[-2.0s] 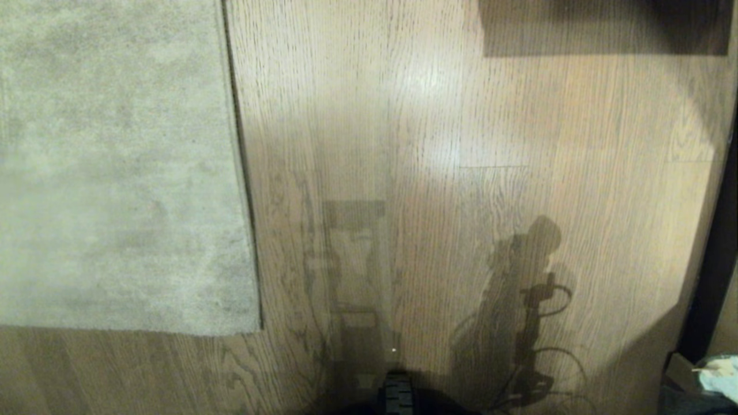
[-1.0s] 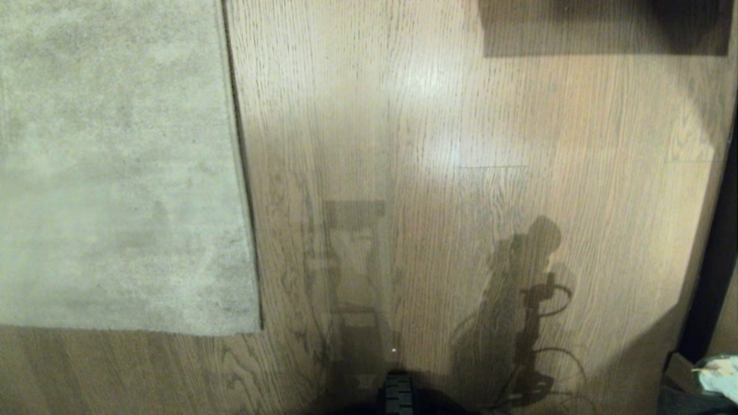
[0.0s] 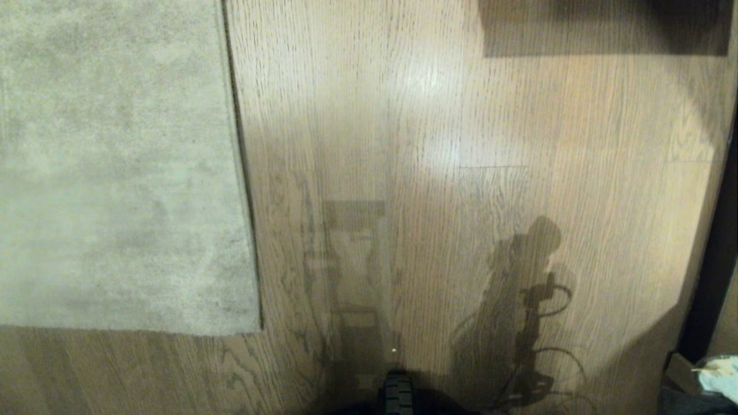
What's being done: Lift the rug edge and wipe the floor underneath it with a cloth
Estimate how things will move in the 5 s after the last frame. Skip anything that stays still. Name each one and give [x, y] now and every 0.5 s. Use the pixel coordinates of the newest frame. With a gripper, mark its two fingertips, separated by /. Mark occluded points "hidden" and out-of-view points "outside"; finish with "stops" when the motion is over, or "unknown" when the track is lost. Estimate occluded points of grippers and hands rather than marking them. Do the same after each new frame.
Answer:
robot's left gripper: outside outside outside outside [14, 414]/[16, 414] [94, 330]/[96, 331] [220, 286]/[222, 287] [242, 286]/[268, 297] [214, 291]/[261, 306] [196, 276]/[252, 287] [190, 237]/[247, 246]

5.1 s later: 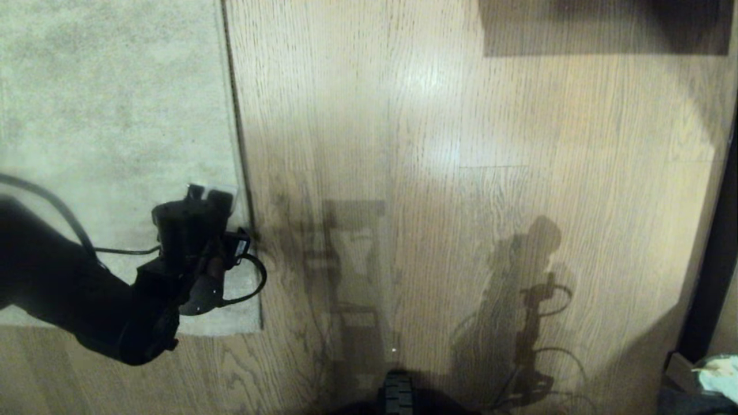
light grey rug: [122, 168] [122, 168] [122, 168] [122, 168] [121, 169] [111, 171] [105, 167] [105, 163] [105, 161] stops
robot's left gripper: [192, 231]/[249, 240] [210, 222]/[266, 231] [210, 228]/[265, 237] [212, 231]/[266, 240] [202, 239]/[256, 248] [162, 260]/[223, 267] [131, 274]/[199, 280] [125, 288]/[195, 295] [118, 309]/[190, 315] [144, 325]/[180, 328] [167, 333]/[172, 334]

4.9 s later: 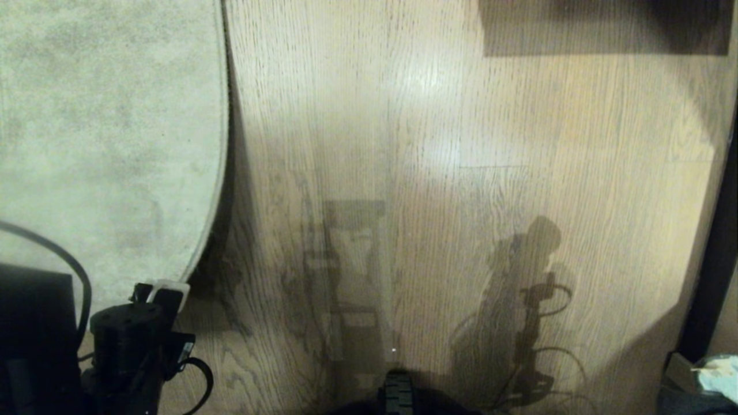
robot's left gripper: [165, 333]/[170, 333] [164, 327]/[170, 328] [172, 297]/[178, 298] [160, 261]/[166, 262] [146, 259]/[152, 259] [132, 286]/[139, 287] [116, 284]/[123, 285] [103, 276]/[110, 276] [105, 282]/[111, 283] [105, 291]/[112, 291] [105, 294]/[112, 294]

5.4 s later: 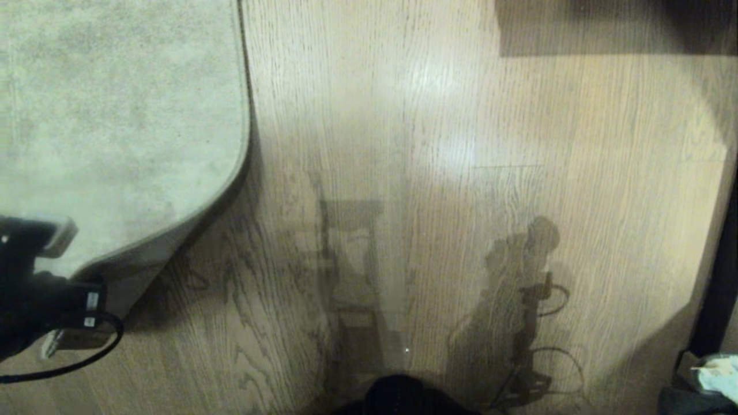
light grey rug: [112, 149] [121, 158] [128, 161] [131, 157] [133, 152] stops
grey and light blue cloth: [708, 390] [707, 390] [705, 390] [705, 390] [705, 390] [705, 390] [705, 390] [705, 388] [706, 373] [683, 315] [598, 288]
robot's left gripper: [106, 293]/[112, 294] [105, 294]/[112, 294] [108, 290]/[114, 291] [111, 255]/[117, 256] [90, 200]/[97, 201] [69, 193]/[77, 194] [66, 196]/[74, 197] [66, 200]/[74, 201] [69, 212]/[76, 213] stops
robot's right gripper: outside outside outside outside outside outside outside outside outside outside [608, 287]/[609, 282]

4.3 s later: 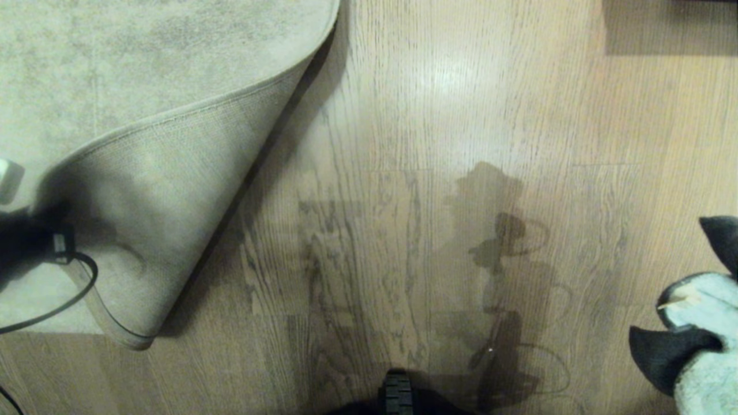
grey and light blue cloth: [700, 326] [650, 294] [476, 278] [328, 265] [255, 256] [237, 260] [233, 264] [254, 247] [274, 229] [287, 204] [284, 180]
robot's left gripper: [70, 215]/[77, 216] [72, 215]/[80, 216] [73, 214]/[80, 215] [76, 216]/[83, 217] [78, 218]/[85, 219] [78, 219]/[85, 220] [80, 222]/[87, 223] [84, 227]/[91, 227] stops
robot's right gripper: outside [664, 300]/[666, 295] [474, 273]/[476, 268] [321, 281]/[325, 276] [256, 275]/[260, 271] [237, 286]/[241, 283] [231, 288]/[235, 285] [252, 275]/[255, 273] [281, 253]/[284, 251] [283, 215]/[286, 213] [285, 179]/[289, 177]

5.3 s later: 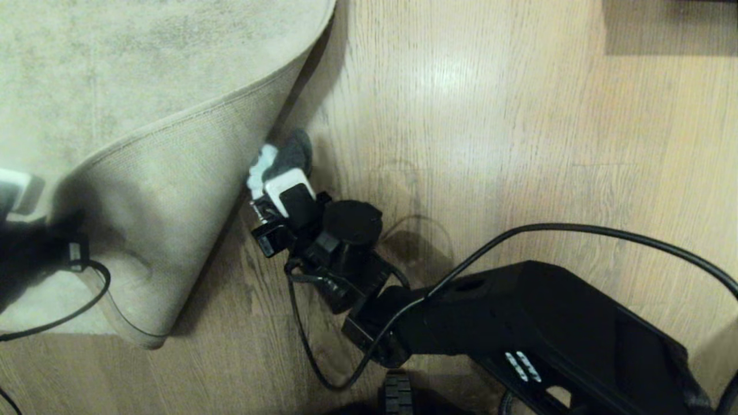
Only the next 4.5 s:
grey and light blue cloth: [279, 174] [219, 237] [217, 275] [262, 267] [280, 226] [291, 178] [264, 175] [233, 244] [242, 294] [275, 258]
robot's left gripper: [86, 227]/[92, 227] [85, 226]/[92, 227] [87, 230]/[94, 231] [89, 234]/[96, 235] [90, 236]/[97, 236] [91, 236]/[98, 237] [91, 236]/[97, 237] [90, 236]/[97, 236] [92, 237]/[99, 238] [99, 240]/[105, 241]
robot's right gripper: [265, 187]/[269, 185] [192, 267]/[197, 264] [202, 302]/[206, 298] [249, 291]/[252, 289] [287, 229]/[291, 228] [294, 179]/[297, 178] [244, 187]/[248, 186] [215, 267]/[220, 264] [228, 314]/[232, 312] [251, 283]/[255, 281]

